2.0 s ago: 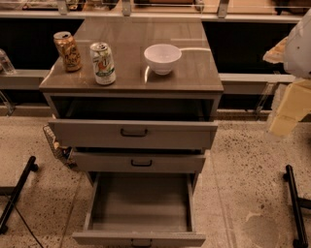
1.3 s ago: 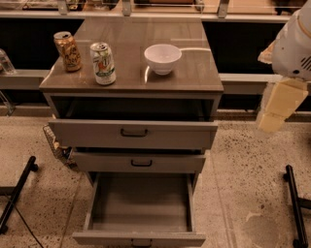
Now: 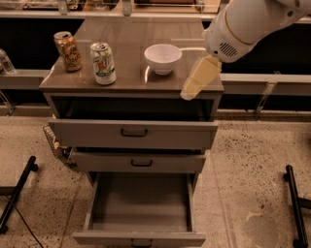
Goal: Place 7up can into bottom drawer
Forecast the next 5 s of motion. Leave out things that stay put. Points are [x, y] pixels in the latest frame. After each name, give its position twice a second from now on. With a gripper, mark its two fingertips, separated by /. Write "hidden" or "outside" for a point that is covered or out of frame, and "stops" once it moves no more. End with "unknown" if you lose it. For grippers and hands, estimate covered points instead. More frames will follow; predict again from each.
robot gripper with yellow fingers: [186, 97]/[204, 34] [170, 89]/[196, 31] [141, 77]/[178, 27] [137, 69]/[177, 19] [132, 69]/[174, 20] [105, 72]/[152, 30] [83, 74]/[132, 36] [74, 73]/[123, 36] [73, 70]/[122, 35] [72, 71]/[121, 38] [72, 73]/[120, 42]

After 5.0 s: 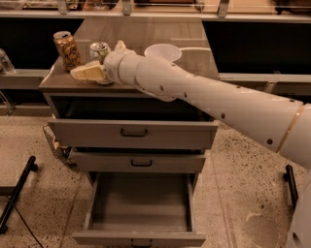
white and green 7up can: [103, 63] [103, 63] [103, 63] [102, 64] [101, 65] [103, 66] [109, 68] stops
robot gripper with yellow fingers: [72, 73]/[120, 42] [71, 70]/[120, 40] [71, 66]/[120, 38] [76, 63]/[114, 40] [81, 59]/[108, 43] [87, 58]/[106, 46] [94, 62]/[112, 49] stops

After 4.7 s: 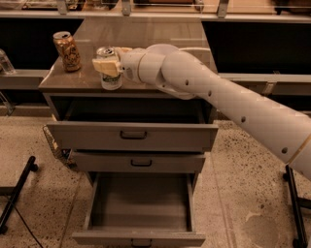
white and green 7up can: [109, 68] [109, 68] [109, 68] [109, 68] [109, 68] [109, 68] [107, 59] [106, 46] [110, 32] [117, 29] [125, 26]
grey drawer with black handle: [133, 125] [133, 127] [133, 127] [133, 128] [133, 129] [133, 129] [133, 130] [133, 130] stops
robot gripper with yellow fingers: [94, 62]/[112, 49] [94, 62]/[112, 49] [94, 62]/[112, 49] [94, 62]/[112, 49] [94, 62]/[112, 49] [94, 62]/[112, 49] [92, 53]/[110, 41] [92, 39]/[110, 27] [96, 23]/[115, 14] [104, 20]/[123, 10] [112, 17]/[131, 7]

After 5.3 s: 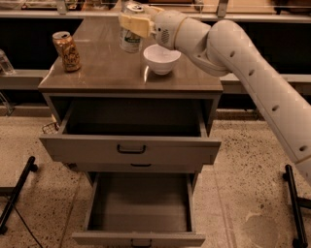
white and green 7up can: [132, 27] [142, 26] [150, 32] [160, 42] [179, 62] [195, 82] [206, 97] [205, 97] [210, 129] [211, 171] [198, 200]
robot gripper with yellow fingers: [120, 18]/[139, 7] [130, 18]/[149, 5] [138, 23]/[157, 9] [150, 36]/[167, 18] [170, 59]/[183, 35] [188, 82]/[197, 54] [199, 99]/[205, 68] [198, 99]/[204, 67] [202, 136]/[207, 102] [202, 183]/[205, 147] [190, 215]/[193, 178]

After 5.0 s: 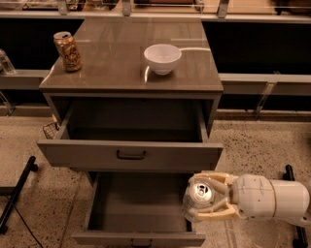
white and green 7up can: [198, 200] [180, 206] [161, 212] [145, 217] [138, 214] [134, 211] [137, 209] [137, 205] [136, 203] [135, 201] [136, 200]
robot gripper with yellow fingers: [190, 215]/[193, 178] [171, 220]/[174, 185] [151, 225]/[154, 193] [135, 228]/[138, 198] [128, 225]/[131, 197] [125, 220]/[128, 195] [129, 216]/[131, 194] [129, 211]/[132, 192] [129, 209]/[131, 191] [129, 208]/[131, 189] [130, 207]/[131, 189]

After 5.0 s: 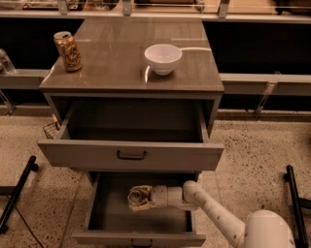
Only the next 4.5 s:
white and green 7up can: [136, 200] [142, 197] [143, 198] [147, 201] [149, 203] [150, 205] [152, 206] [155, 208] stops
robot gripper with yellow fingers: [130, 207]/[131, 189] [138, 204]/[138, 187] [139, 204]/[139, 187] [143, 207]/[143, 190] [145, 209]/[144, 192] [147, 211]/[145, 193] [149, 213]/[147, 193] [155, 224]/[151, 184] [159, 222]/[157, 182] [163, 220]/[163, 180]

